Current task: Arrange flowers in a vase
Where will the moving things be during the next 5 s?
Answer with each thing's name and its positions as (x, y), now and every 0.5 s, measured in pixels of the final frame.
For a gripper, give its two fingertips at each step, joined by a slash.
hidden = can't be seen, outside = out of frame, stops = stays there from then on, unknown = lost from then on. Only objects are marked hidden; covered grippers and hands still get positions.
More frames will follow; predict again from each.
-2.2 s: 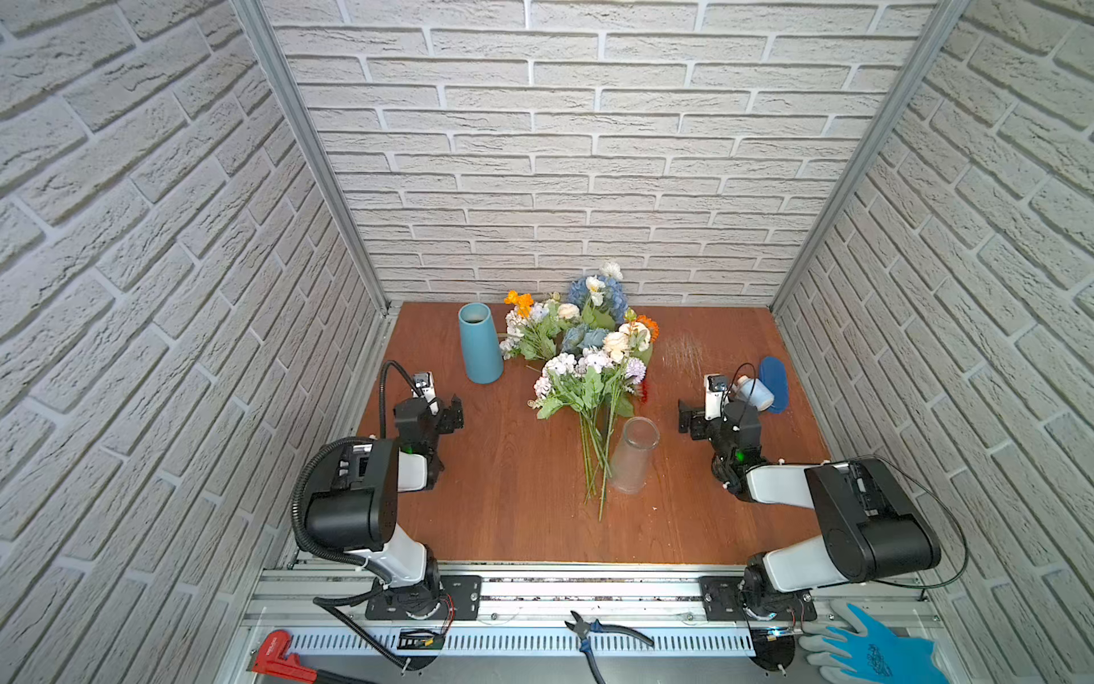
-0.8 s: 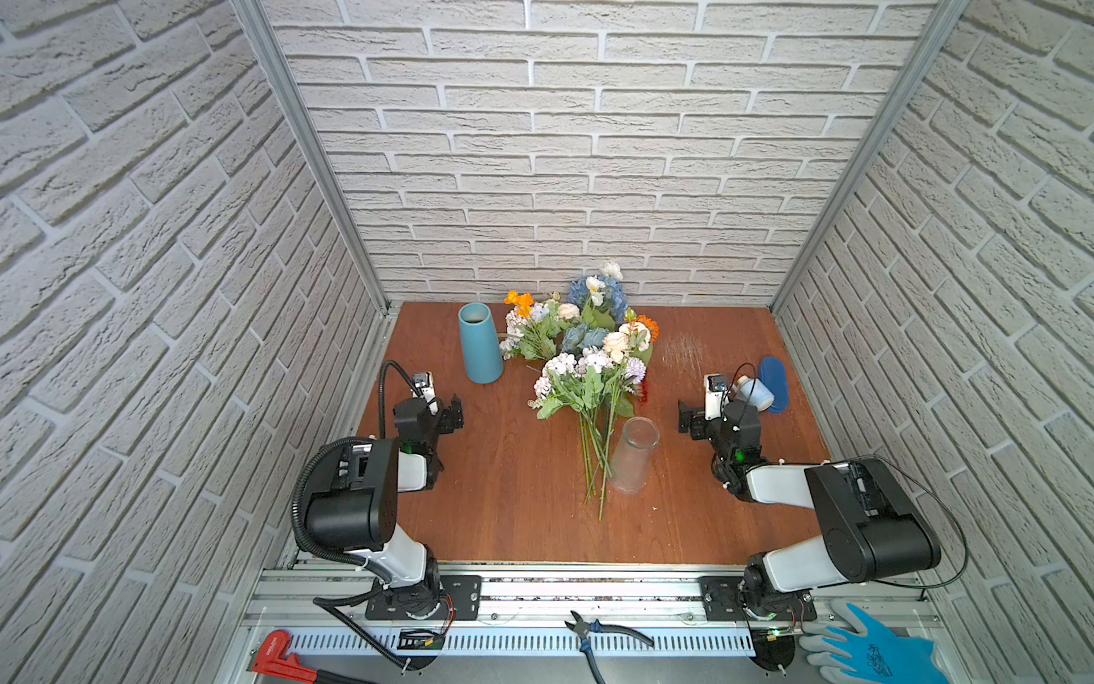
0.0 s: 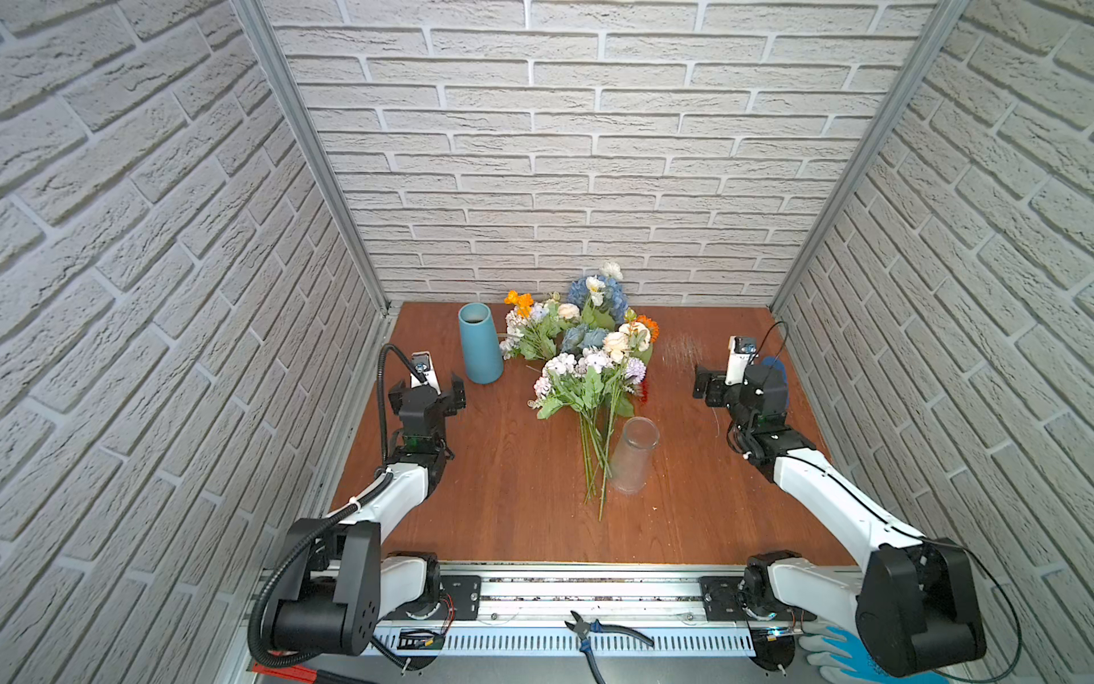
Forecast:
cream rose stem: (619, 390) (619, 390) (619, 390) (619, 390) (619, 390) (619, 390) (619, 390) (619, 388) (619, 386) (620, 376) (634, 327)
robot's left gripper: (406, 379)/(451, 373) (468, 386)/(511, 382) (451, 410)/(492, 398) (456, 410)/(495, 400) (510, 418)/(547, 421) (537, 426)/(572, 432) (539, 422)/(574, 429) stops
robot's right gripper: (698, 366)/(742, 368) (684, 361)/(717, 365) (585, 396)/(611, 388) (584, 394)/(603, 386) (625, 378)/(642, 378) (611, 386)/(623, 388) (610, 400)/(621, 402) (608, 399)/(618, 401) (606, 407)/(614, 409) (615, 394)/(619, 395) (623, 355)/(626, 355)

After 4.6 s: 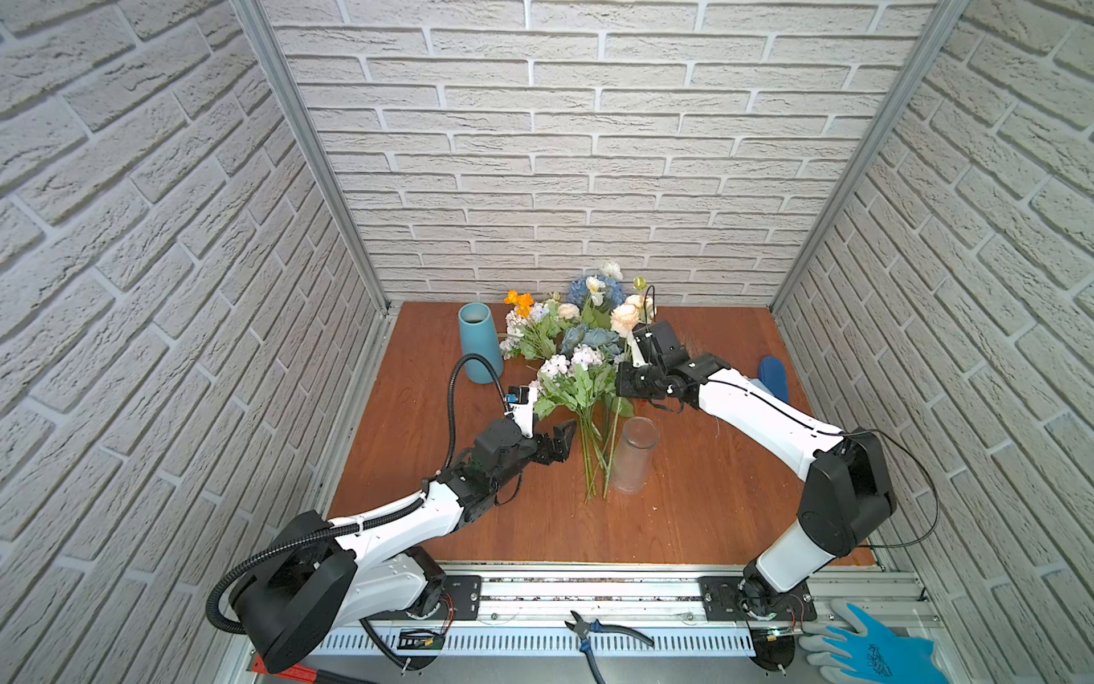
cream rose stem: (622, 364) (638, 314) (691, 259) (729, 251) (711, 299) (680, 338) (659, 362) (653, 373) stops
pale pink and lilac bouquet: (578, 388) (569, 395) (564, 399) stops
robot's left gripper: (539, 417)/(575, 424) (540, 417)/(576, 424) (540, 410)/(578, 418) (539, 396)/(578, 404) (532, 394)/(572, 401) (525, 391)/(567, 396) (524, 391)/(566, 396) (523, 391)/(565, 396) (523, 391)/(565, 396) (528, 379)/(570, 387) (536, 375)/(577, 383)
robot's right gripper: (617, 383)/(621, 383) (627, 339)/(631, 338) (654, 279)/(658, 279) (720, 274)/(725, 274) (681, 336)/(685, 335) (656, 379)/(659, 378) (634, 400)/(638, 398) (634, 406)/(645, 402) (642, 407)/(664, 399) (665, 387)/(687, 383) (688, 390)/(701, 394)

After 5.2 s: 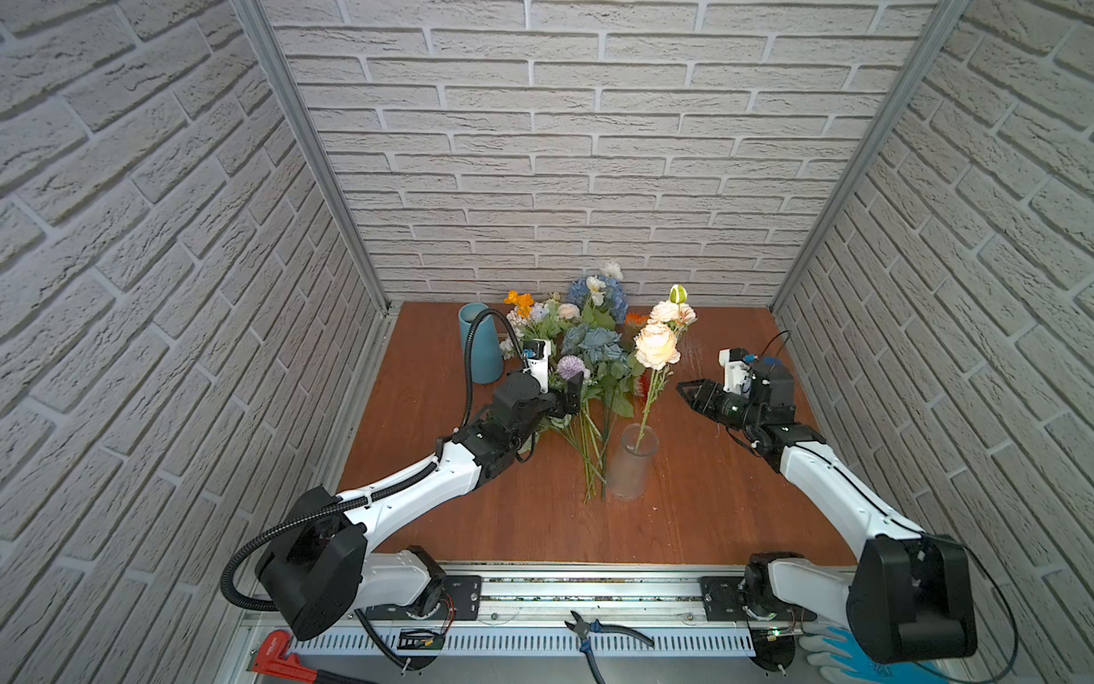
orange flower with broad leaves: (631, 364) (631, 364) (631, 363) (631, 361) (635, 351) (661, 328) (739, 305) (832, 284) (839, 294) (782, 306) (756, 309)
robot's left gripper: (539, 366)/(581, 374) (549, 359)/(590, 364) (542, 369)/(582, 374) (523, 384)/(563, 389) (513, 389)/(554, 393) (510, 387)/(551, 391) (514, 386)/(555, 391) (533, 381)/(574, 388) (540, 384)/(580, 392) stops
robot's right gripper: (677, 386)/(687, 392) (633, 384)/(638, 389) (616, 373)/(620, 377) (612, 376)/(615, 378) (618, 368)/(620, 369) (638, 337)/(639, 338) (713, 303)/(714, 304) (801, 283)/(802, 284) (801, 310)/(803, 311) (748, 321)/(749, 321) (697, 345)/(699, 344)

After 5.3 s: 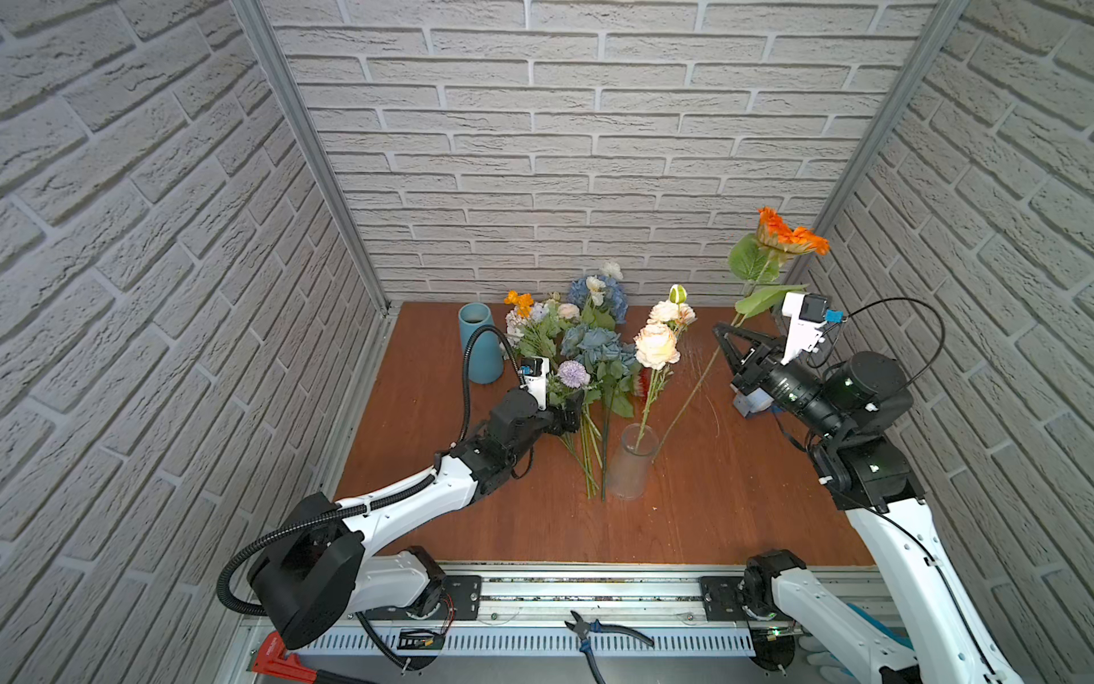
cream rose stem: (655, 374) (655, 374) (655, 374) (652, 374) (650, 374) (653, 374) (653, 374) (656, 372) (674, 361) (686, 354) (686, 354)
orange flower with broad leaves: (745, 310) (749, 287) (714, 332) (700, 355) (686, 378) (695, 380) (696, 380) (699, 377) (716, 367) (727, 361) (727, 361)
clear glass vase: (631, 462) (631, 462) (631, 462) (631, 462) (631, 462) (631, 462) (631, 462) (632, 459) (647, 448) (656, 441) (656, 441)
robot's left gripper: (543, 385)/(583, 393) (541, 383)/(582, 391) (541, 384)/(581, 391) (542, 386)/(583, 393) (536, 384)/(577, 392) (494, 367)/(538, 369) (488, 375)/(532, 375) (483, 387)/(526, 385) (490, 393)/(532, 391) (516, 418)/(555, 415) (540, 453)/(576, 443)
robot's right gripper: (713, 325)/(715, 325) (716, 302)/(718, 301) (693, 343)/(694, 343) (659, 385)/(663, 384) (656, 402)/(684, 390) (643, 450)/(673, 429) (620, 466)/(650, 438) (615, 452)/(644, 431) (634, 439)/(666, 424) (645, 448)/(685, 433) (670, 459)/(712, 450)

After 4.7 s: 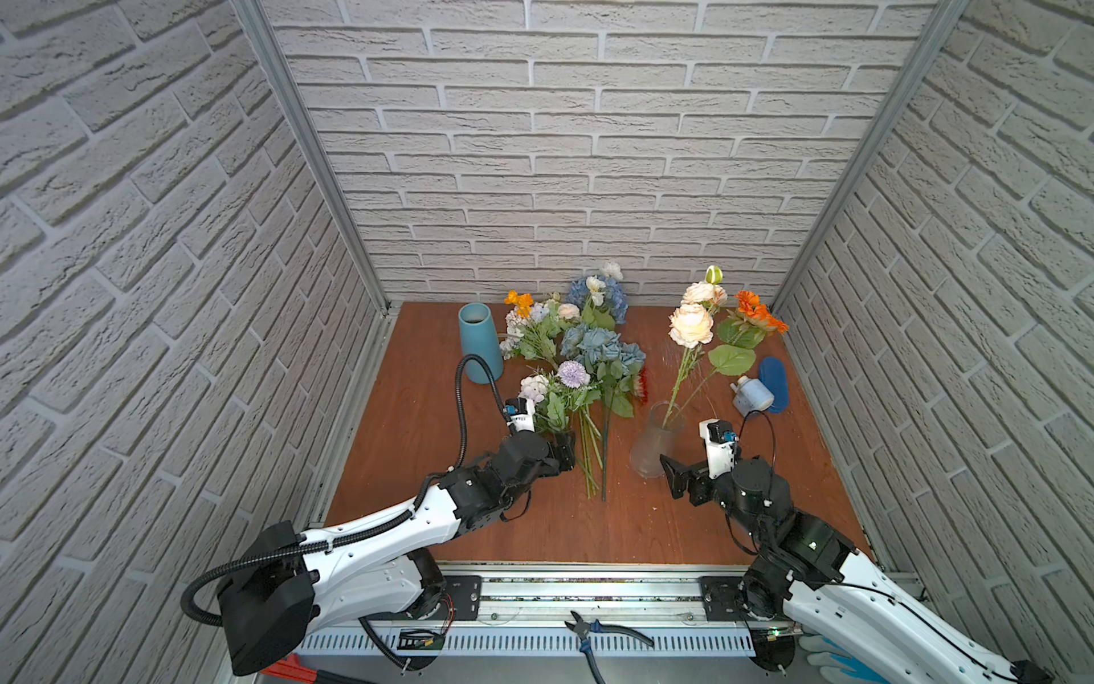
pale pink and lilac bouquet: (559, 405) (559, 405) (559, 405) (558, 404) (555, 391) (555, 357) (602, 332) (644, 325) (677, 361) (681, 367) (682, 398)
robot's left gripper: (535, 440)/(573, 434) (547, 451)/(578, 439) (560, 445)/(580, 435) (570, 444)/(578, 440) (569, 430)/(571, 429) (567, 391)/(570, 390) (621, 361)/(624, 362) (658, 354)/(661, 355) (680, 381)/(682, 383) (680, 383)/(682, 385) (667, 396)/(689, 415)
robot's right gripper: (661, 458)/(702, 444) (675, 450)/(719, 446) (680, 438)/(721, 440) (683, 435)/(725, 437) (683, 434)/(725, 437) (696, 421)/(737, 429) (706, 407)/(739, 425) (707, 399)/(736, 417) stops

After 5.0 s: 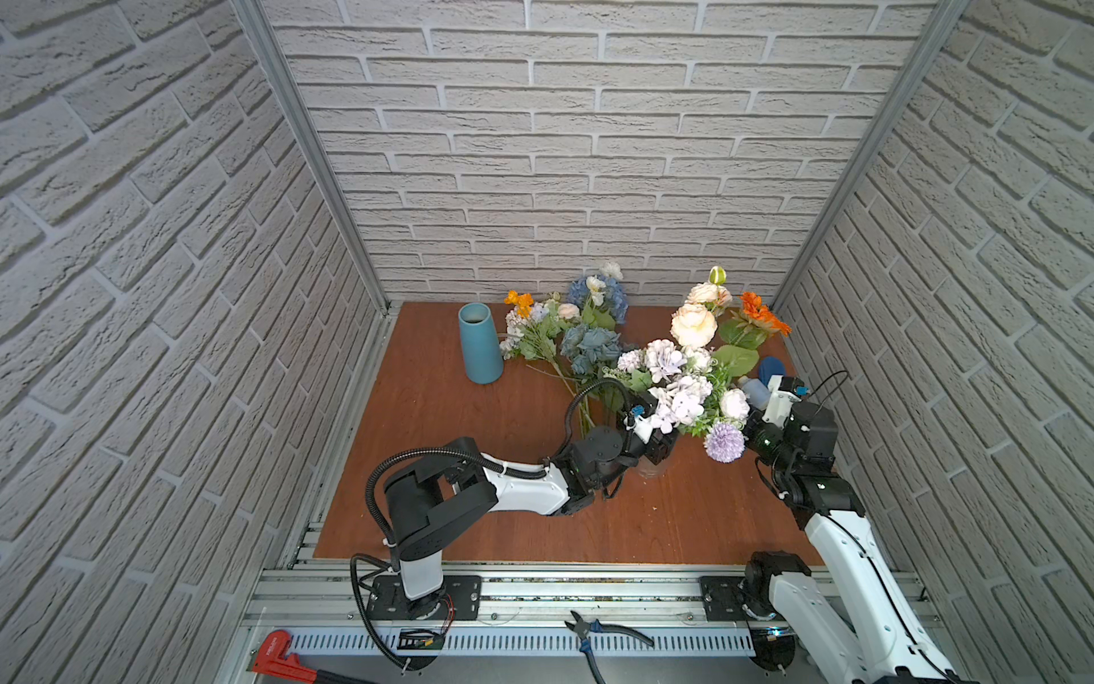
pale pink and lilac bouquet: (682, 400) (680, 417) stops
dusty blue hydrangea stem: (605, 381) (605, 381) (605, 381) (605, 381) (605, 381) (605, 381) (605, 381) (605, 381) (605, 379) (602, 359) (578, 332)
robot's left gripper: (666, 397)/(690, 418) (652, 405)/(690, 437) (634, 421)/(672, 451) (591, 436)/(629, 464) (558, 425)/(586, 432) (584, 396)/(605, 398) (594, 402)/(613, 404) (601, 407)/(617, 408) (610, 410)/(612, 410) (603, 389)/(605, 389) (577, 360)/(579, 361)
robot's right gripper: (711, 397)/(740, 415) (711, 398)/(740, 416) (713, 400)/(743, 418) (723, 398)/(756, 418) (725, 403)/(759, 423) (724, 406)/(758, 427) (722, 406)/(757, 427) (725, 405)/(760, 426) (730, 404)/(765, 425) (729, 404)/(765, 425) (741, 382)/(781, 401)

